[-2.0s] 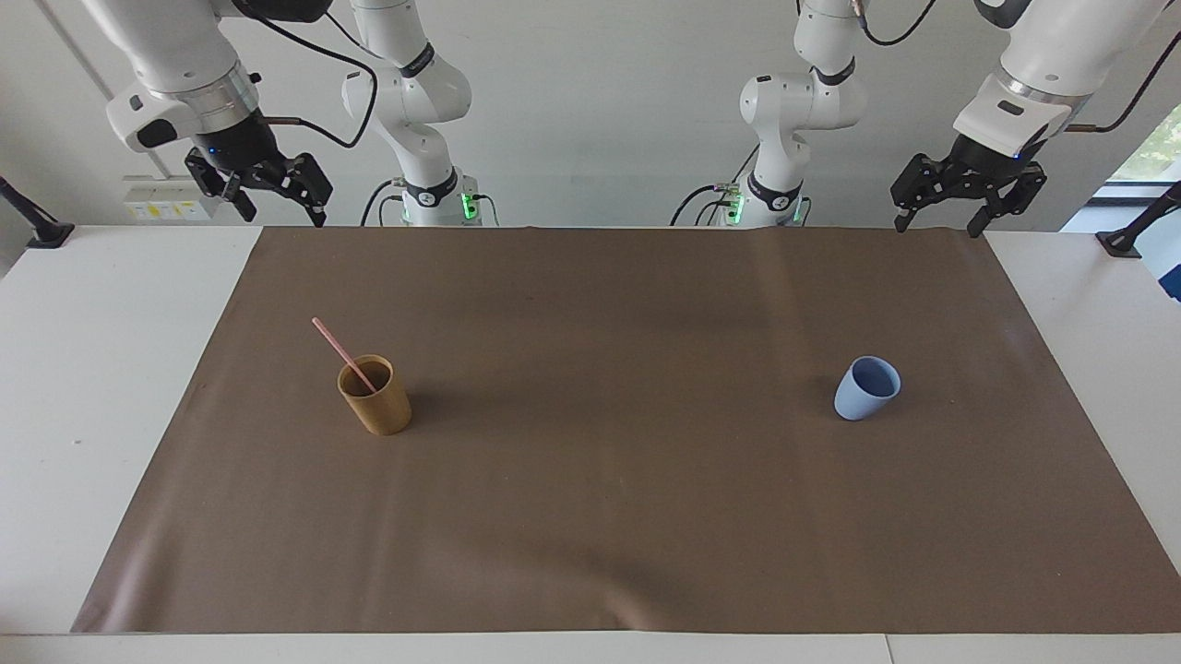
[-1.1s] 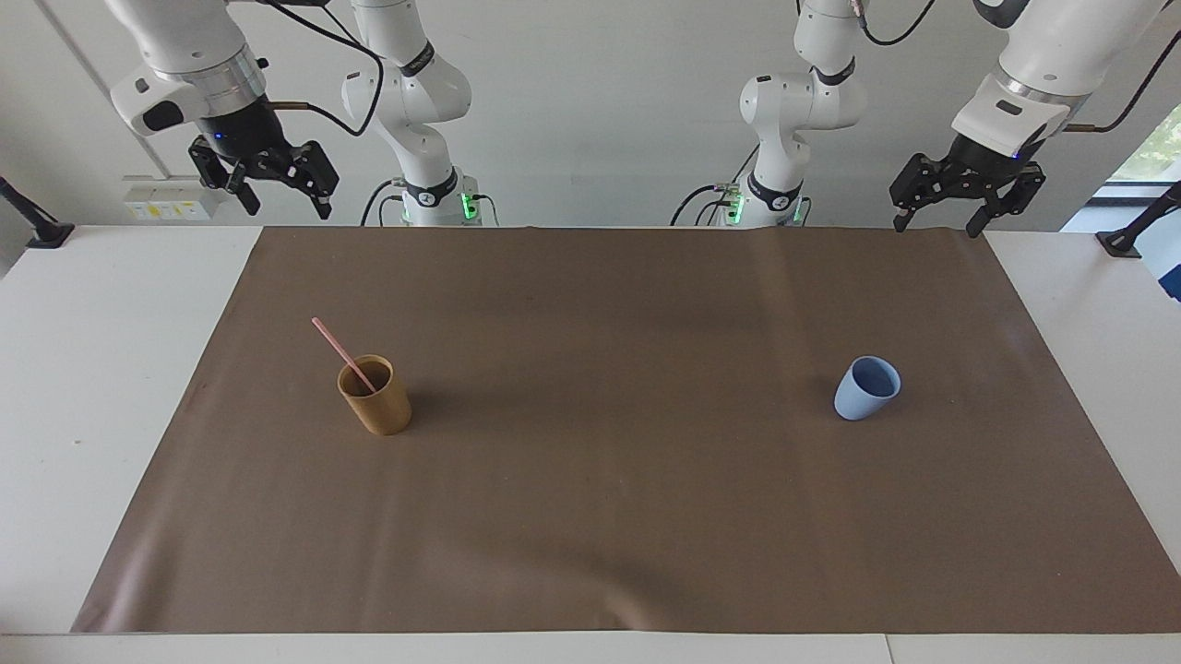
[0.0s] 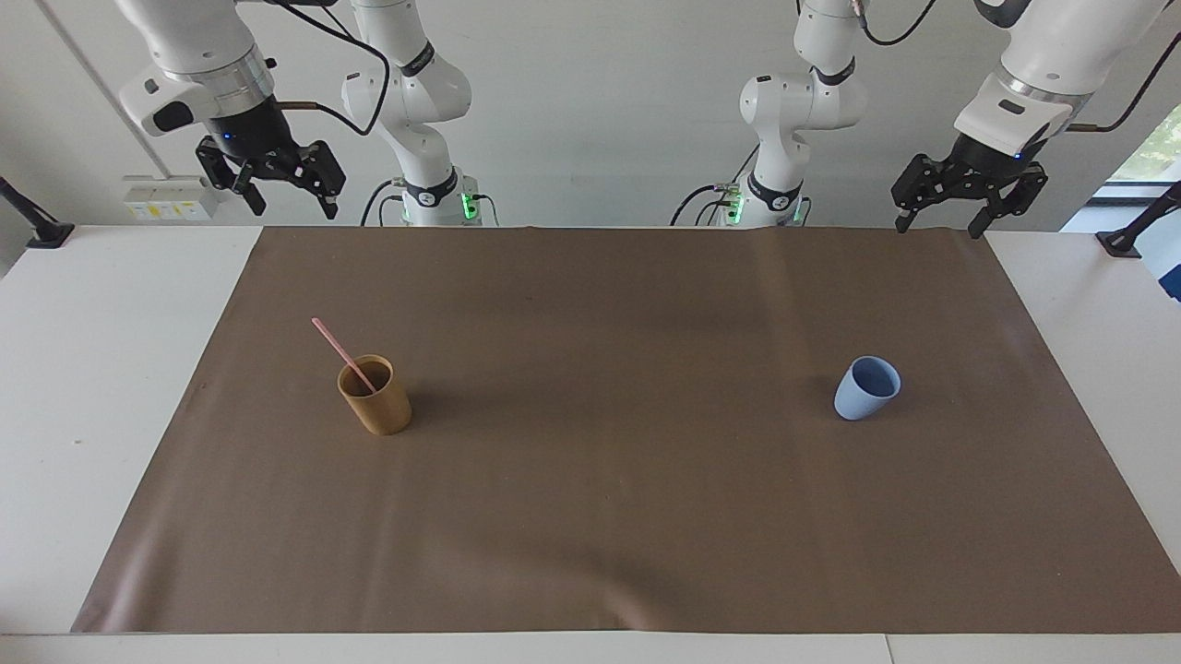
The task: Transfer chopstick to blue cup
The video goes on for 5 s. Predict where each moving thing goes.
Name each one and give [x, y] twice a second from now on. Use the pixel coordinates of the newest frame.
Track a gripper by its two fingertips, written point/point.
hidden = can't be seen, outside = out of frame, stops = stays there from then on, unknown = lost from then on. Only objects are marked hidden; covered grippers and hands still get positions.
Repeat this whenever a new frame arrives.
blue cup: [865, 389] [865, 389] [865, 389] [865, 389] [865, 389] [865, 389] [865, 389] [865, 389] [865, 389] [855, 382] [798, 364]
robot's left gripper: [906, 228]/[974, 232] [906, 228]/[974, 232] [906, 228]/[975, 232] [911, 233]/[981, 237] [922, 267]/[989, 269] [916, 333]/[976, 336] [889, 372]/[944, 375] [871, 386]/[915, 389] [882, 392]/[906, 394] [886, 390]/[888, 390] [826, 369]/[828, 369]

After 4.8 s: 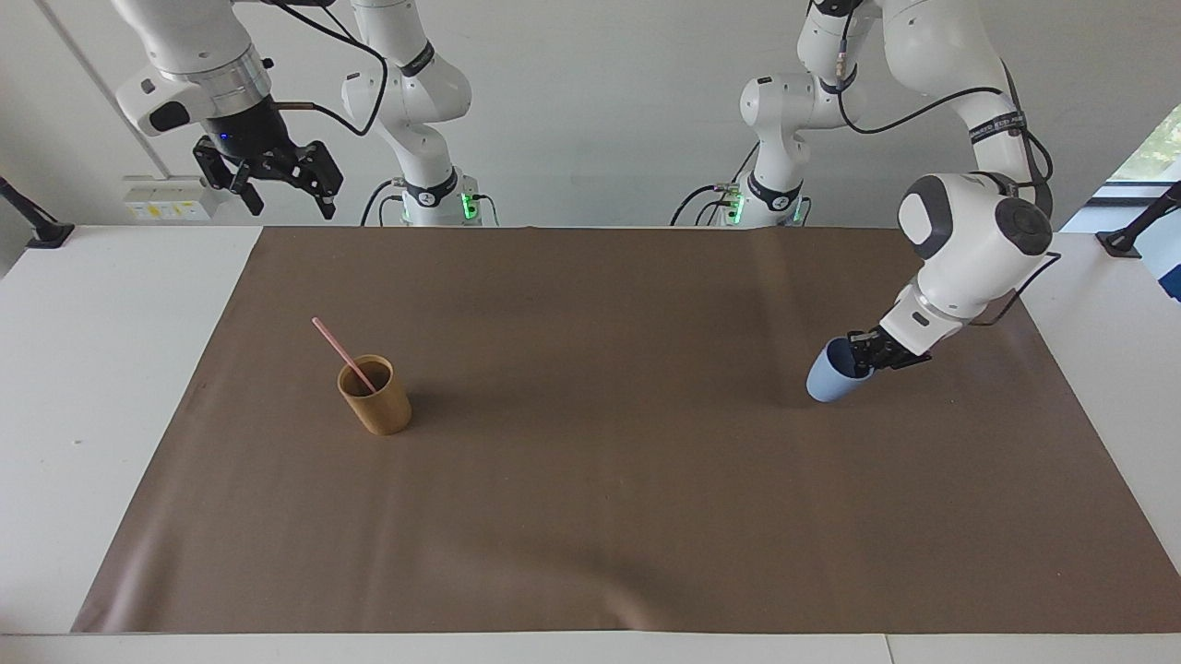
blue cup: [838, 371] [714, 350] [624, 320] [596, 312] stops
pink chopstick: [356, 369] [356, 369] [356, 369] [356, 369] [356, 369] [356, 369] [356, 369] [356, 368] [356, 366] [351, 359] [340, 342]
robot's left gripper: [860, 374]/[863, 375] [731, 351]/[734, 351] [639, 317]/[642, 317] [612, 310]/[614, 310] [602, 314]/[621, 313] [604, 308]/[654, 307] [724, 278]/[781, 284] [852, 247]/[917, 255] [901, 232]/[968, 240] [891, 219]/[957, 226] [891, 218]/[957, 225]
robot's right gripper: [260, 211]/[328, 215] [260, 211]/[328, 215] [260, 211]/[327, 215] [259, 251]/[327, 255] [270, 301]/[337, 289] [284, 326]/[338, 295] [295, 341]/[345, 309] [314, 337]/[338, 321] [325, 330]/[328, 328] [322, 327]/[324, 325] [312, 314]/[315, 312]

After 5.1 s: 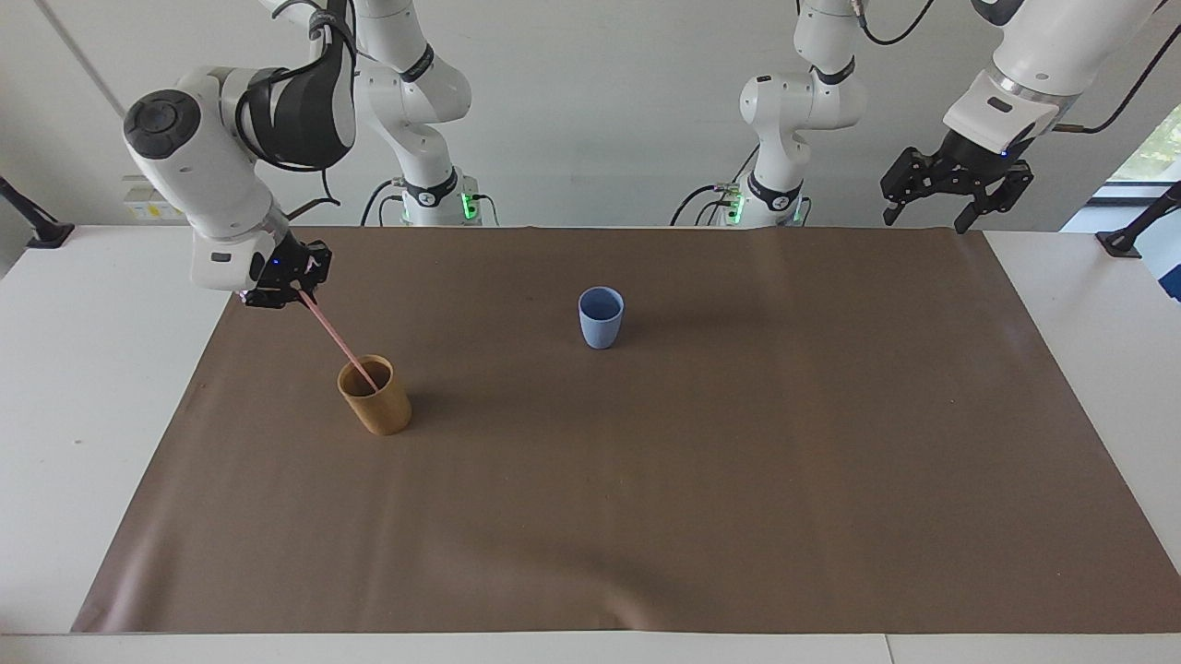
pink chopstick: [338, 338] [310, 277] [368, 253] [439, 235] [517, 224] [568, 225] [590, 242] [592, 258] [590, 278] [590, 288] [590, 288]
robot's right gripper: [308, 305]/[311, 303] [274, 229]/[277, 228] [297, 197]/[301, 195] [411, 186]/[414, 185] [489, 171]/[492, 169] [553, 176]/[556, 175] [580, 192]/[583, 191] [577, 216]/[580, 215] [572, 225]/[586, 220] [554, 225]/[603, 209] [492, 225]/[551, 215]

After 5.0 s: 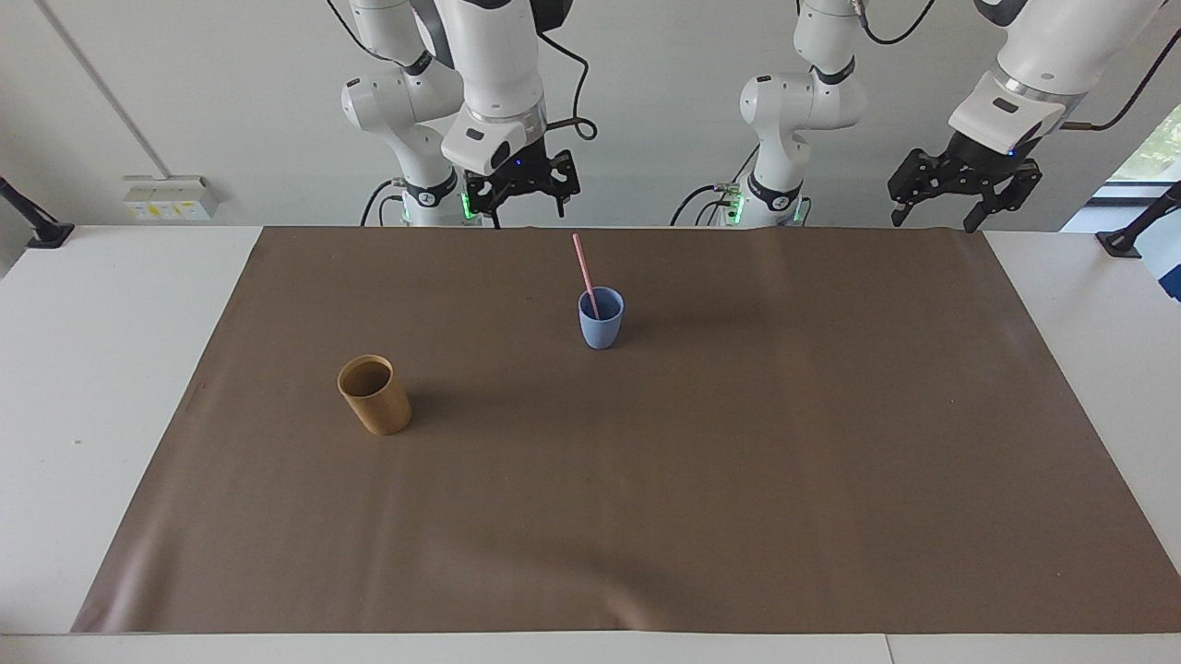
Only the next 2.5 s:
robot's right gripper: [495, 225]/[554, 214] [423, 216]/[491, 213] [339, 208]/[408, 213] [285, 207]/[351, 213] [267, 219]/[330, 228] [262, 221]/[326, 230]

